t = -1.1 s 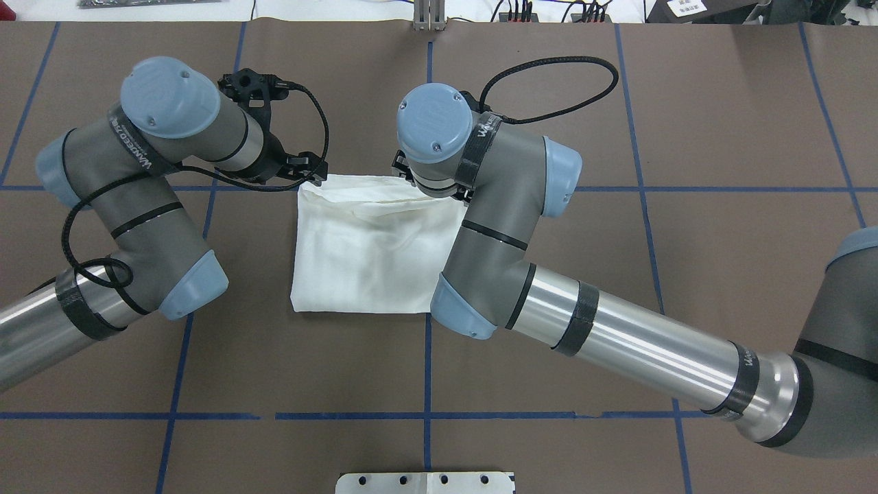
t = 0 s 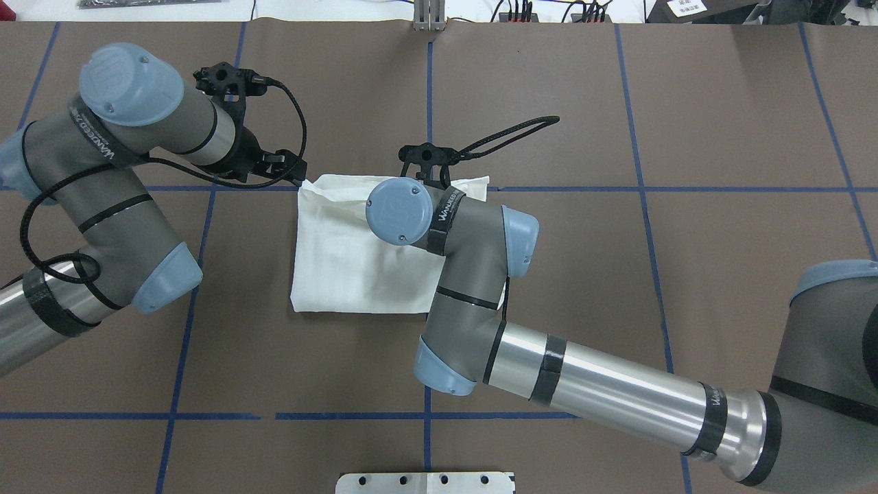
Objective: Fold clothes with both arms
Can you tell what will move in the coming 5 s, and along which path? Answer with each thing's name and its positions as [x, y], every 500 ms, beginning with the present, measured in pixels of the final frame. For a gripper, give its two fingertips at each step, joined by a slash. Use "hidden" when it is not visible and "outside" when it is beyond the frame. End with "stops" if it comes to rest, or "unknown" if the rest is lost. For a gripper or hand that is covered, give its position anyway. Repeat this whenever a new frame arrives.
robot's left gripper: [249, 176]/[299, 181] [247, 177]/[297, 182] [252, 188]/[303, 190] [284, 207]/[333, 206] [294, 195]/[342, 193] [275, 169]/[322, 163] [246, 133]/[295, 132] [233, 122]/[285, 120] [132, 116]/[189, 129] outside/[18, 112] outside
robot's right gripper: [415, 215]/[462, 219] [428, 150]/[473, 156] [432, 124]/[479, 128] [440, 130]/[488, 133] [448, 134]/[496, 137] [448, 135]/[497, 138] [449, 135]/[497, 139] [455, 127]/[504, 132] [563, 113]/[618, 111] [769, 123]/[824, 108] outside

